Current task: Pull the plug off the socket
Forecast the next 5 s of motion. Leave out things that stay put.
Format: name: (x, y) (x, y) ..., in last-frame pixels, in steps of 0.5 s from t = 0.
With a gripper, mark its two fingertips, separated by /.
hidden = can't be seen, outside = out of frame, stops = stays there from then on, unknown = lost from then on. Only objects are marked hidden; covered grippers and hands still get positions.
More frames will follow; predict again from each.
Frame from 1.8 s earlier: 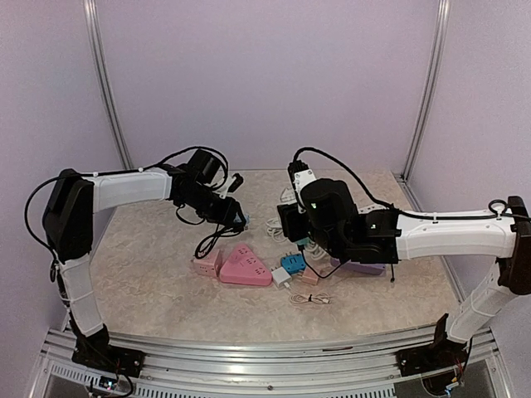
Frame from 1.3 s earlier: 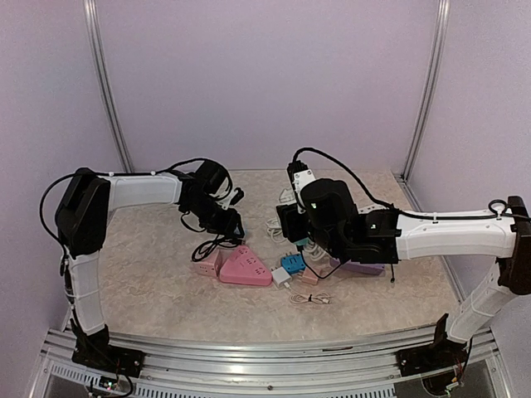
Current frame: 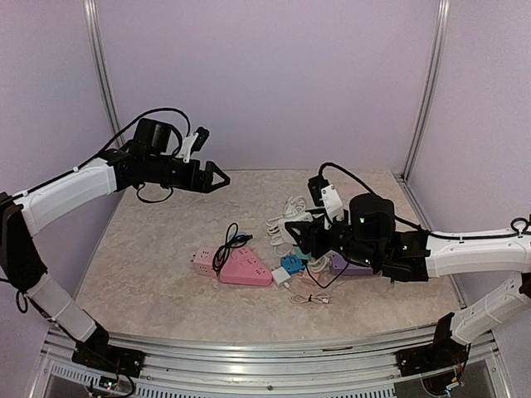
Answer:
white cube socket: (296, 228) (280, 240) (269, 250) (267, 251) hidden hidden hidden (262, 254) hidden hidden (265, 253)
white plug with white cord: (277, 231) (263, 247) (255, 239) (252, 240) hidden hidden hidden (246, 242) hidden (246, 242) (248, 242)
teal adapter with black cable: (302, 251) (290, 262) hidden hidden hidden hidden hidden hidden hidden hidden hidden
purple power strip: (356, 265) (343, 265) hidden hidden hidden hidden hidden hidden hidden hidden hidden
robot's left gripper: (208, 180)/(230, 183) (226, 193)/(232, 199) (245, 221)/(250, 220) (250, 230)/(255, 228) (253, 232)/(256, 231) stops
robot's right gripper: (286, 225)/(304, 214) (272, 238)/(286, 223) (254, 256)/(270, 236) (252, 256)/(267, 235) (249, 256)/(264, 235) (248, 255)/(263, 234) (248, 255)/(264, 235) (247, 260)/(262, 238) (246, 255)/(262, 235) (246, 257)/(263, 237) (248, 260)/(263, 239)

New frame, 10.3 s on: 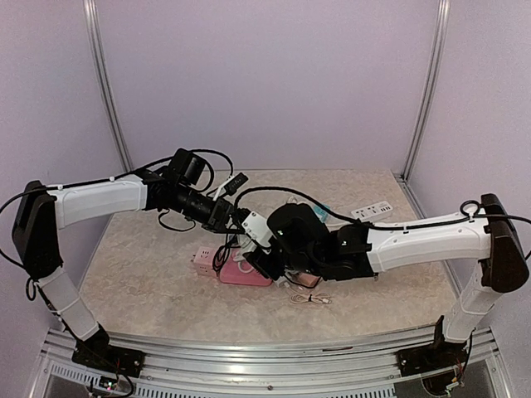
white cube socket: (260, 246) (260, 249) (261, 250) (262, 249) (262, 248) (261, 242) (258, 239) (254, 238) (250, 236) stops
white plug with white cord: (244, 239) (244, 241) (244, 242) (245, 241) (245, 240) (245, 234) (241, 231) (237, 230) (235, 227) stops
robot's left gripper: (248, 232)/(251, 231) (248, 235)/(250, 235) (248, 236)/(250, 235) (250, 230)/(252, 230) (248, 233)/(251, 232) (249, 227)/(251, 227) (242, 217)/(244, 217) (240, 220)/(241, 219) (237, 214)/(238, 213) (235, 215)/(236, 214) (233, 218)/(234, 217)
robot's right gripper: (247, 254)/(262, 235) (245, 261)/(258, 239) (246, 261)/(259, 239) (249, 254)/(264, 233) (246, 259)/(260, 237) (248, 251)/(264, 231) (241, 245)/(256, 224) (239, 249)/(253, 227) (237, 240)/(254, 220) (236, 244)/(250, 222) (234, 247)/(248, 224)

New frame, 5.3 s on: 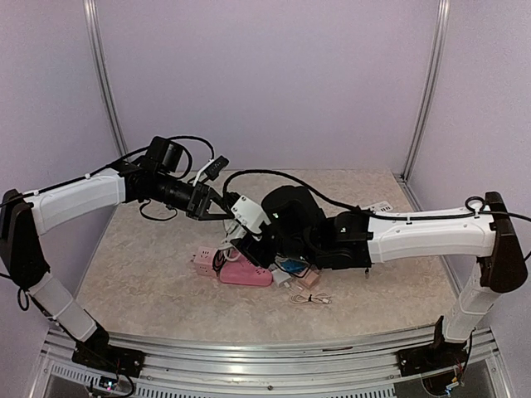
white cube socket: (247, 235) (246, 233) (246, 234) (243, 227) (255, 249) (264, 265) hidden (282, 232) (283, 222) (283, 214) (279, 207)
white plug with white cord: (232, 226) (231, 226) (230, 226) (228, 220) (220, 213) (213, 209) (209, 213) (205, 224) (203, 232) (202, 240) (202, 240)
robot's left gripper: (233, 215)/(234, 214) (232, 213)/(233, 212) (230, 216)/(232, 215) (230, 207)/(231, 206) (229, 209)/(231, 208) (217, 201)/(219, 199) (208, 201)/(211, 200) (201, 222)/(210, 217) (186, 216)/(208, 208) (183, 172)/(203, 173) (212, 178)/(223, 189)
robot's right gripper: (235, 241)/(250, 221) (234, 240)/(249, 220) (232, 246)/(246, 223) (232, 235)/(250, 216) (233, 238)/(249, 218) (253, 271)/(263, 248) (264, 236)/(282, 218) (269, 233)/(289, 217) (269, 232)/(289, 216) (274, 209)/(295, 199) (274, 201)/(290, 197)

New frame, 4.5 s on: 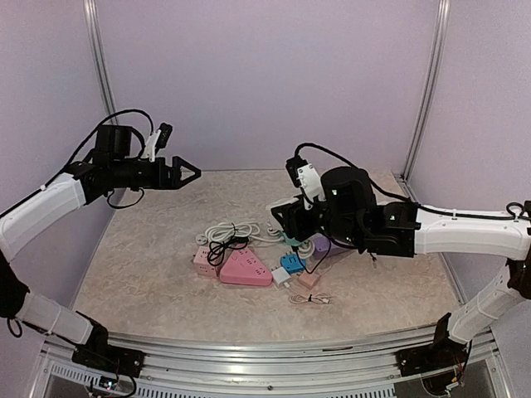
white cube socket: (284, 214) (280, 207) (280, 195) (281, 179) (278, 182) (281, 181) (281, 181) (281, 183) stops
teal adapter with black cable: (293, 238) (287, 232) (283, 220) (282, 204) (278, 207) (280, 206) (280, 206) (281, 208) stops
purple power strip: (334, 244) (327, 245) (319, 245) stops
robot's left gripper: (180, 175)/(200, 174) (210, 177)/(221, 189) (234, 208)/(254, 212) (252, 212)/(276, 213) (266, 210)/(287, 213) (275, 212)/(287, 215) (275, 211)/(286, 215) (277, 213)/(287, 218) stops
robot's right gripper: (274, 210)/(294, 200) (274, 201)/(290, 197) (285, 181)/(302, 183) (279, 168)/(299, 172) (277, 171)/(297, 176) (281, 170)/(300, 177) (281, 170)/(300, 177) (279, 172)/(300, 176) stops

